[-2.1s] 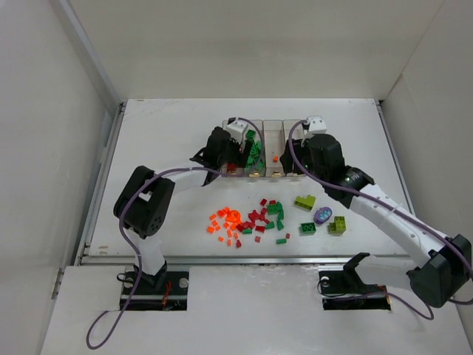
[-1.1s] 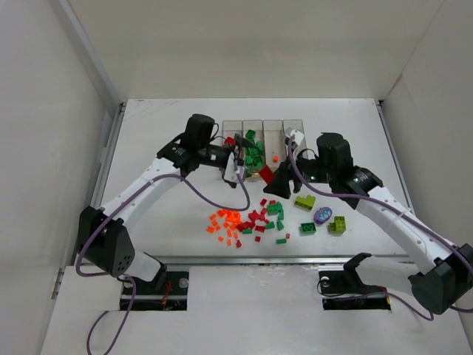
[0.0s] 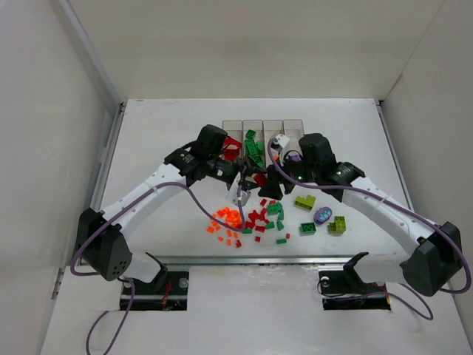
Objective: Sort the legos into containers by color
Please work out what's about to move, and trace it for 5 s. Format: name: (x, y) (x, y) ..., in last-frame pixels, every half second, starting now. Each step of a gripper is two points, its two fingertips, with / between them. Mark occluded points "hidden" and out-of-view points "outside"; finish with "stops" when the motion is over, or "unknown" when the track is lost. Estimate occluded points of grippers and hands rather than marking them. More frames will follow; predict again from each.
large red brick: (260, 180) (261, 176) (262, 172) (266, 174) (266, 176) (252, 150) (234, 140) (226, 137) (227, 138) (229, 139) (230, 141)
robot's left gripper: (267, 174)/(261, 185) (265, 175)/(261, 183) (264, 168)/(262, 177) (266, 171)/(264, 180) (266, 171)/(264, 180) (246, 143)/(247, 151) (220, 136)/(227, 141) (215, 136)/(222, 140) (227, 146)/(234, 150) (217, 144)/(237, 154) (206, 145)/(225, 154)
robot's right gripper: (258, 193)/(265, 183) (257, 191)/(264, 181) (260, 187)/(273, 170) (265, 185)/(279, 165) (266, 182)/(274, 169) (272, 194)/(280, 183) (250, 151)/(259, 144) (246, 145)/(257, 139) (250, 138)/(269, 130) (264, 140)/(285, 133) (272, 176)/(288, 171)

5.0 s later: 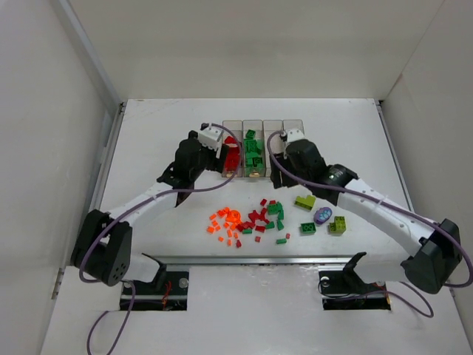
robot's left gripper: (205, 145)/(225, 154) (203, 168)/(222, 175) (202, 166)/(222, 173) (203, 168)/(222, 174) (203, 168)/(222, 175) (200, 167)/(220, 173) (197, 166)/(216, 171) (202, 170)/(219, 176) (203, 170)/(220, 175) (210, 171)/(227, 179) (215, 173)/(232, 183)
robot's right gripper: (272, 176)/(288, 171) (266, 198)/(279, 195) (255, 200)/(268, 196) (256, 204)/(266, 201) (258, 203)/(263, 202) (234, 162)/(240, 160) (232, 149)/(243, 147) (233, 144)/(248, 140) (264, 191)/(277, 188) (266, 202)/(275, 201) (267, 209)/(277, 207)

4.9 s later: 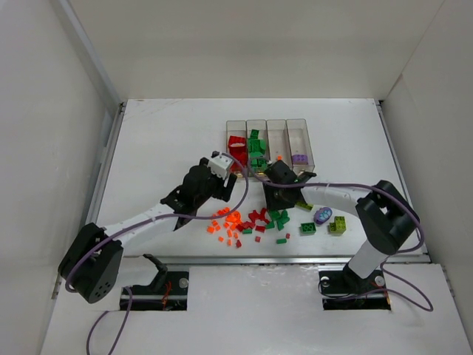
robot's left gripper: (216, 173)/(232, 183) (214, 173)/(231, 184) (206, 169)/(224, 176) (201, 165)/(220, 172) (228, 172)/(238, 186) (230, 175)/(241, 185) (226, 175)/(237, 185) stops
robot's right gripper: (268, 209)/(278, 207) (267, 203)/(272, 203) (243, 153)/(247, 152) (235, 149)/(249, 145) (242, 139)/(257, 134) (263, 209)/(275, 205) (261, 213)/(274, 210) (264, 213)/(279, 209) (265, 214)/(278, 211) stops

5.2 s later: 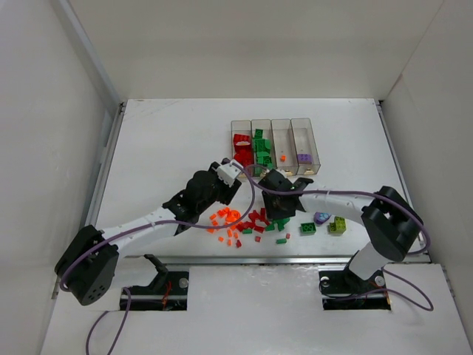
clear four-compartment container: (273, 147) (273, 147) (273, 147) (273, 147) (273, 147) (273, 147) (273, 147) (273, 147) (273, 147) (269, 147) (256, 147)
large red brick: (241, 139) (241, 139) (241, 139) (241, 139) (241, 139) (241, 139) (241, 139) (241, 139) (241, 139) (236, 139) (224, 139)
square green lego: (275, 218) hidden hidden hidden hidden (260, 144) (260, 144) (260, 144) (260, 144) (255, 144) (245, 144)
robot's left gripper: (225, 175)/(236, 185) (226, 176)/(237, 185) (224, 176)/(235, 188) (239, 187)/(244, 213) (240, 197)/(238, 210) (225, 200)/(230, 216) (221, 209)/(228, 222) (217, 208)/(223, 218) (219, 212)/(222, 217) (221, 211)/(224, 216) (221, 201)/(224, 206)
robot's right gripper: (270, 218)/(280, 216) (272, 219)/(280, 217) (267, 173)/(276, 172) (261, 152)/(270, 151) (257, 145)/(276, 141) (265, 164)/(285, 160) (265, 170)/(284, 166) (288, 142)/(306, 142) (291, 153)/(299, 152) (292, 150)/(292, 150) (276, 150)/(276, 150)

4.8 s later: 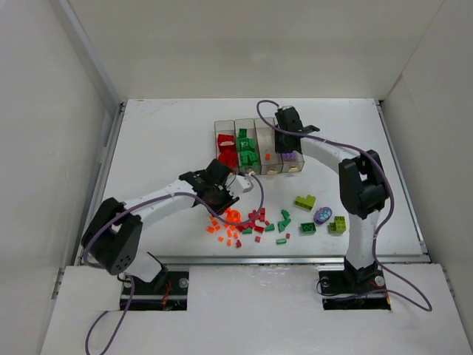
robot's left gripper: (220, 208)/(222, 212) (242, 177)/(245, 181) (262, 147)/(267, 152) (244, 146)/(259, 166) (202, 169)/(216, 190) (151, 159)/(178, 162) (145, 168)/(173, 166) (147, 171)/(174, 168) (148, 167)/(176, 166) (147, 163)/(174, 164) (157, 172)/(183, 171)
robot's right gripper: (279, 149)/(279, 149) (267, 151)/(275, 151) (286, 132)/(296, 134) (293, 137)/(304, 139) (264, 161)/(282, 155) (221, 201)/(234, 191) (220, 207)/(232, 198) (221, 214)/(227, 210) (220, 214)/(228, 209) (223, 212)/(232, 204) (226, 209)/(231, 205)

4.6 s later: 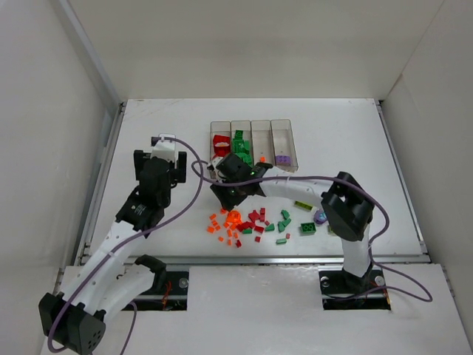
small round orange lego: (224, 211) hidden hidden hidden hidden hidden hidden hidden hidden hidden (267, 151)
robot's left gripper: (148, 161)/(176, 162) (158, 176)/(184, 175) (155, 180)/(180, 176) (150, 180)/(174, 175) (147, 180)/(171, 174) (142, 180)/(167, 173) (144, 180)/(169, 173) (147, 179)/(171, 173) stops
robot's right gripper: (224, 208)/(232, 201) (227, 210)/(231, 205) (224, 212)/(232, 205) (220, 208)/(228, 201) (217, 204)/(224, 198) (221, 206)/(226, 202) (226, 205)/(226, 205) (250, 156)/(251, 156) (266, 151)/(270, 151) (253, 155)/(267, 150) (215, 218)/(225, 207)

